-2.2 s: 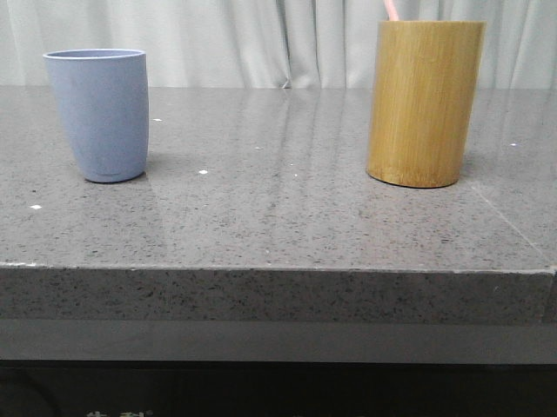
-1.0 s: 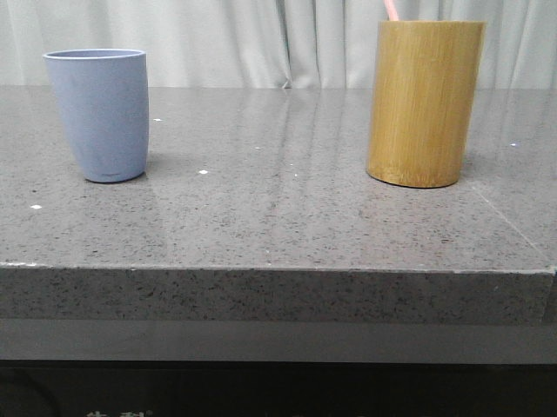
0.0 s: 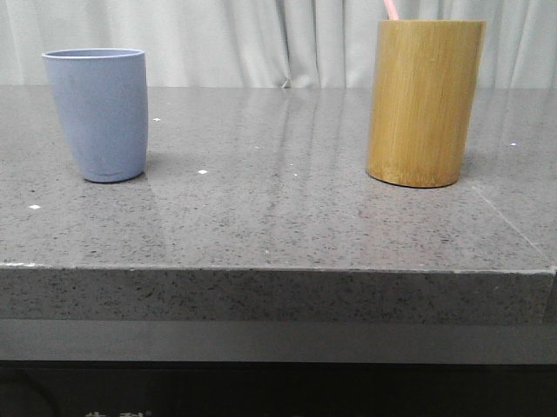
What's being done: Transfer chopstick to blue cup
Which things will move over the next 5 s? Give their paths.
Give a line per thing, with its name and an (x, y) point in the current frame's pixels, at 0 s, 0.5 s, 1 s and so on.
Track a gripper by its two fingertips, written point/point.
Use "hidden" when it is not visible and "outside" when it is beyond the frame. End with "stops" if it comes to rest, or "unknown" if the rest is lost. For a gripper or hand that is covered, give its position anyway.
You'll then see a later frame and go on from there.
blue plastic cup: (102, 115) (102, 115) (102, 115) (101, 115) (101, 115) (105, 110) (144, 82) (252, 33) (275, 87) (291, 116) (294, 116)
black gripper: outside outside outside outside outside (177, 115)/(111, 113) (194, 81)/(172, 83) (298, 20)/(280, 23) (322, 74)/(300, 76) (336, 103)/(312, 106) outside

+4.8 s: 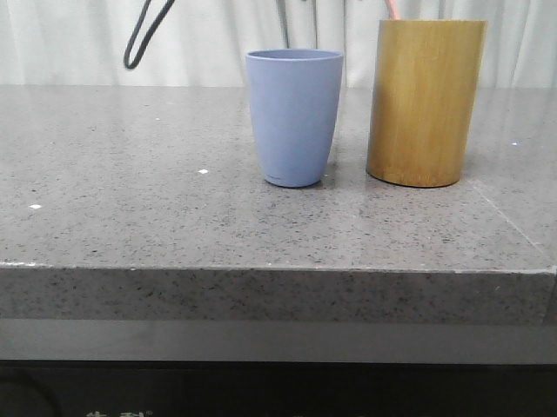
pink chopstick: (397, 28) (397, 28) (397, 28) (397, 28) (397, 28) (397, 28) (397, 28) (437, 13) hidden (262, 30) (264, 32)

